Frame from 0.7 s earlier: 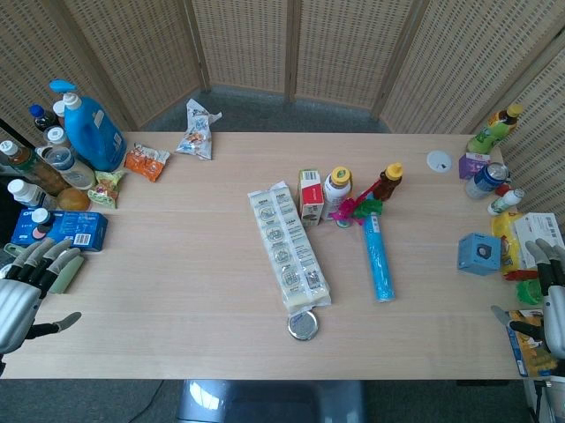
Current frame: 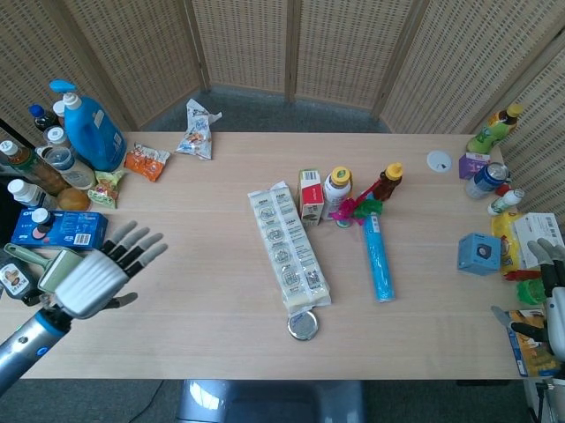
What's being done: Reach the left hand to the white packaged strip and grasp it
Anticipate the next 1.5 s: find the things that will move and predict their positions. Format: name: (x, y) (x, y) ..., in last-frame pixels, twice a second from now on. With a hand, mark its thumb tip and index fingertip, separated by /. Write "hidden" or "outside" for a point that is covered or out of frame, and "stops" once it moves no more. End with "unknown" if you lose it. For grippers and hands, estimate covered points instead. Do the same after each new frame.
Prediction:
left robot hand: (136, 295)/(167, 246) (235, 273)/(268, 258) (283, 277)/(314, 262) (282, 284)/(315, 272)
right robot hand: (493, 307)/(529, 242) (500, 305)/(539, 240) (507, 304)/(553, 239) (513, 302)/(561, 238)

